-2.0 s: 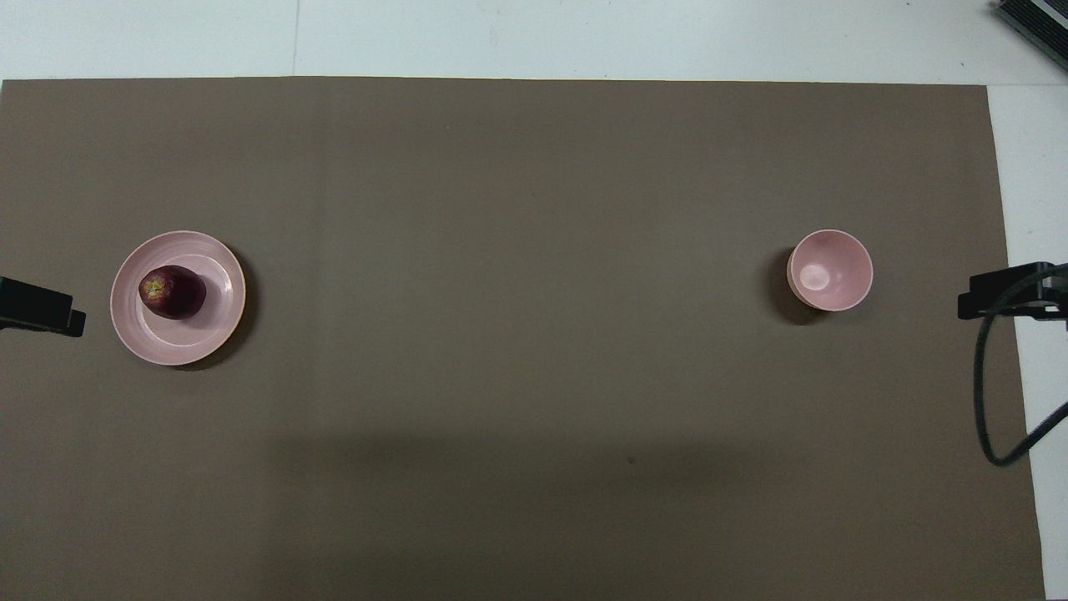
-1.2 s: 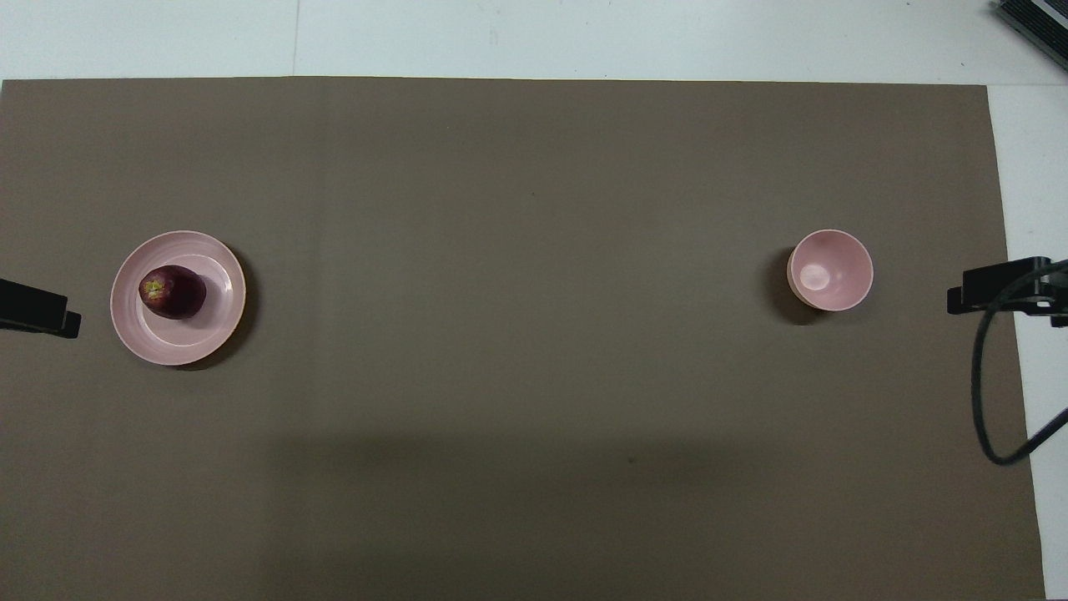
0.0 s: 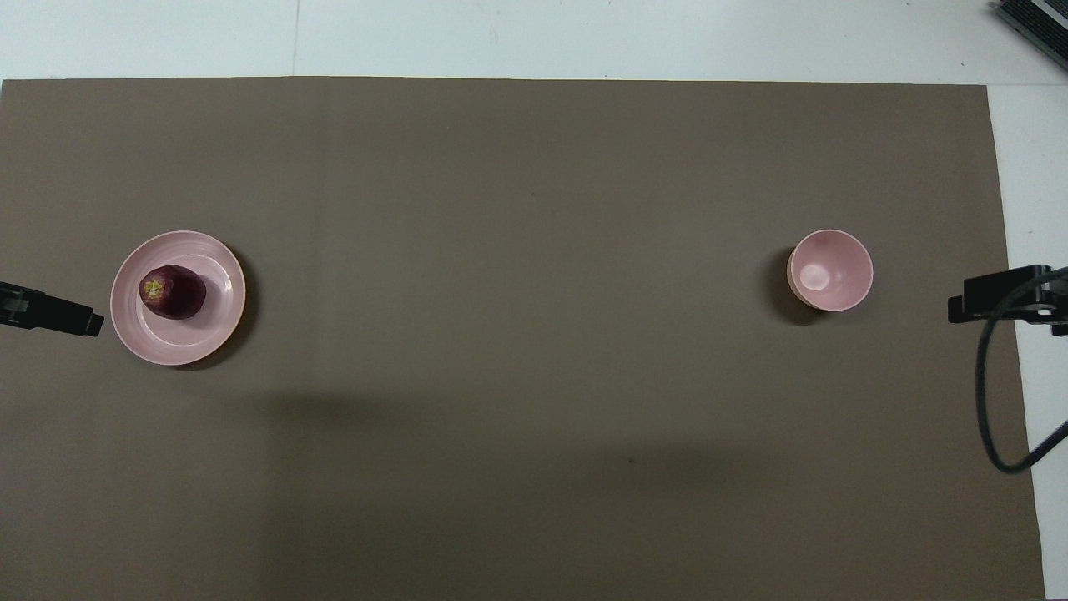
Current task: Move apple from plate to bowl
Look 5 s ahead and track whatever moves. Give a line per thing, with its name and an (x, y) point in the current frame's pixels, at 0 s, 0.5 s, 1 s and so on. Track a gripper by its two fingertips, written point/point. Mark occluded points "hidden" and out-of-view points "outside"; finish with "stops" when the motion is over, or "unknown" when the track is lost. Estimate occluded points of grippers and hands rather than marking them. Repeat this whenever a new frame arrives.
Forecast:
dark red apple: (172, 292) (172, 292) (172, 292) (172, 292) (175, 291) (178, 289) (209, 278) (186, 272) (255, 272) (371, 292) (418, 312)
robot's left gripper: (91, 325)/(11, 309) (127, 317)/(57, 299) (172, 302)/(111, 284) (193, 306)/(137, 289) (190, 301)/(148, 288) (193, 296)/(151, 291) (232, 284)/(189, 285) (204, 274)/(157, 276) (283, 271)/(237, 282) (393, 284)/(350, 304) (434, 295)/(400, 336)
robot's right gripper: (1054, 324)/(958, 311) (1022, 336)/(939, 322) (1000, 357)/(929, 345) (951, 368)/(900, 353) (929, 371)/(890, 362) (936, 390)/(902, 387) (946, 388)/(915, 385) (959, 391)/(940, 390) (927, 362)/(918, 358) (876, 355)/(875, 348) (880, 357)/(886, 349)

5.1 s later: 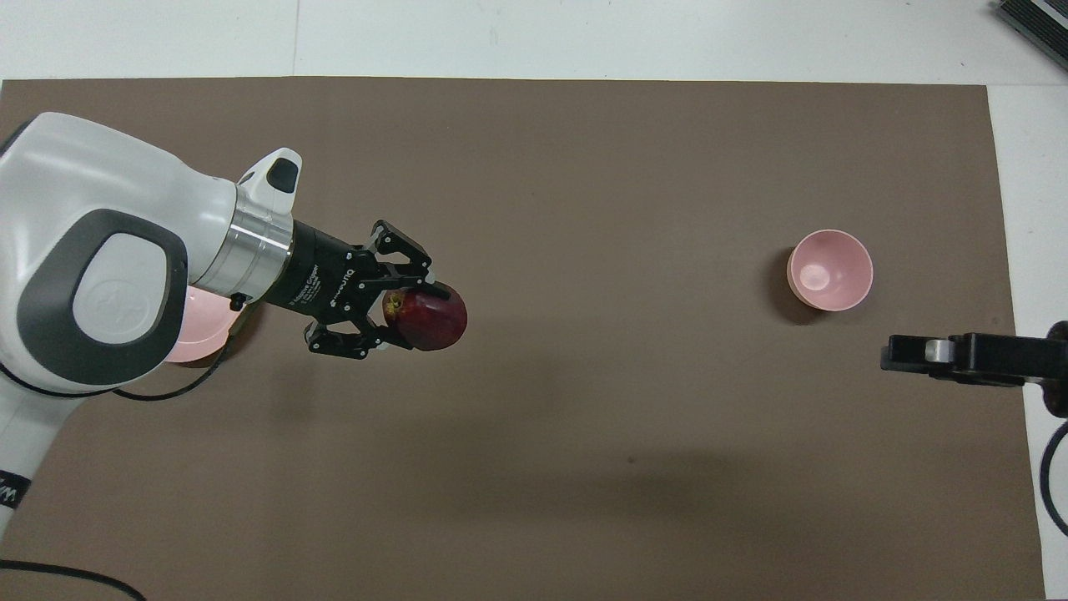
dark red apple: (425, 316) (506, 310) (600, 308) (685, 324) (741, 348) (763, 356) (776, 362) (794, 376) (797, 378) (794, 374) (790, 368)
robot's left gripper: (442, 294)/(410, 339) (514, 283)/(492, 344) (619, 268)/(609, 341) (681, 270)/(676, 345) (746, 307)/(741, 385) (768, 314)/(766, 392) (784, 323)/(782, 402) (802, 337)/(799, 418) (802, 337)/(798, 418) (794, 326)/(792, 406) (792, 322)/(791, 402)
robot's right gripper: (879, 357)/(886, 348) (846, 363)/(850, 356) (816, 356)/(826, 342) (797, 350)/(807, 332) (775, 336)/(784, 313) (773, 335)/(786, 309) (762, 340)/(772, 317) (752, 338)/(757, 322) (752, 337)/(756, 321) (763, 356)/(774, 328) (758, 366)/(764, 348)

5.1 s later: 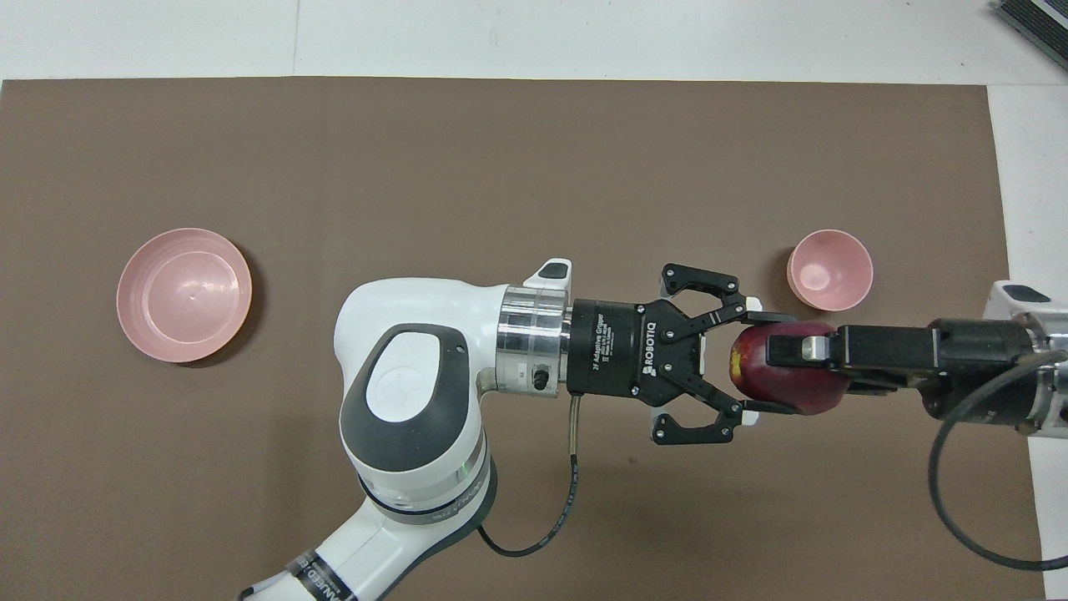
dark red apple: (789, 367) (789, 372) (833, 359) (874, 337) (879, 305) (861, 274) (849, 272) (842, 274) (834, 276) stops
robot's left gripper: (792, 323)/(791, 403) (787, 310)/(785, 408) (717, 273)/(708, 375) (620, 295)/(588, 377) (494, 327)/(438, 380) (367, 344)/(298, 368) (309, 329)/(240, 355) (297, 307)/(228, 332) (226, 288)/(154, 298) (147, 279)/(66, 284) (92, 305)/outside
robot's right gripper: (757, 366)/(763, 349) (761, 371)/(760, 354) (817, 359)/(800, 338) (882, 354)/(833, 344) (908, 282)/(853, 291) (886, 272)/(835, 283) (872, 269)/(824, 280) (866, 272)/(819, 282) (860, 274)/(813, 284) stops

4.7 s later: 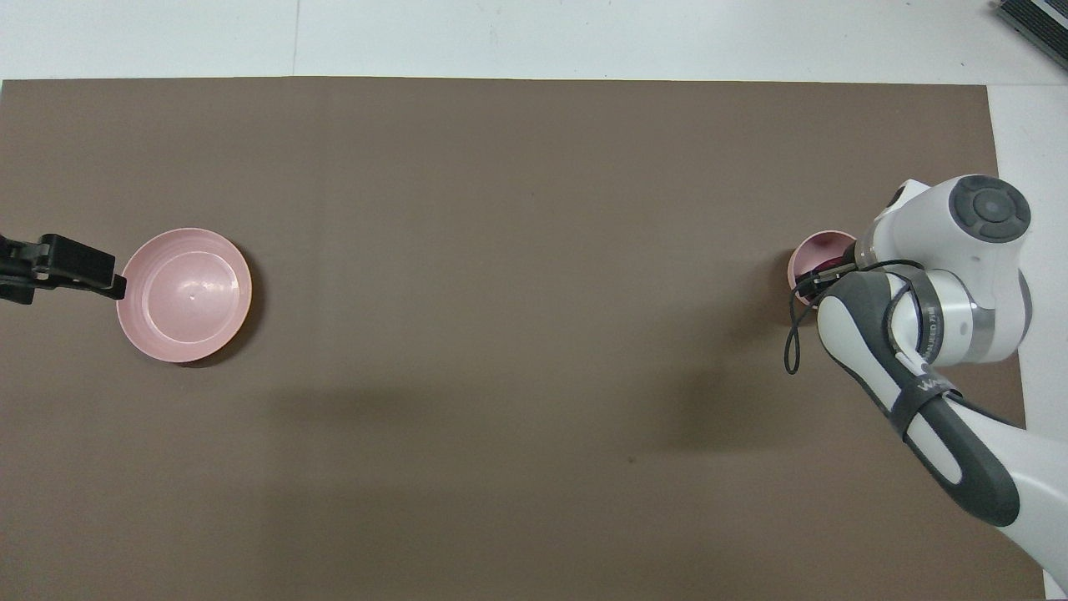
robot's left gripper: (116, 289)/(29, 294) (94, 310)/outside (80, 272)/outside (71, 265)/outside stops
robot's right gripper: (857, 278)/(810, 288) (864, 268)/(806, 282) (899, 264)/(834, 279) (937, 298)/(863, 304) (886, 310)/(810, 309) (942, 312)/(856, 307) (1043, 317)/(943, 307) (1055, 327)/(955, 322) (1039, 355)/(939, 352) (1037, 342)/(940, 340) (1044, 342)/(945, 340)

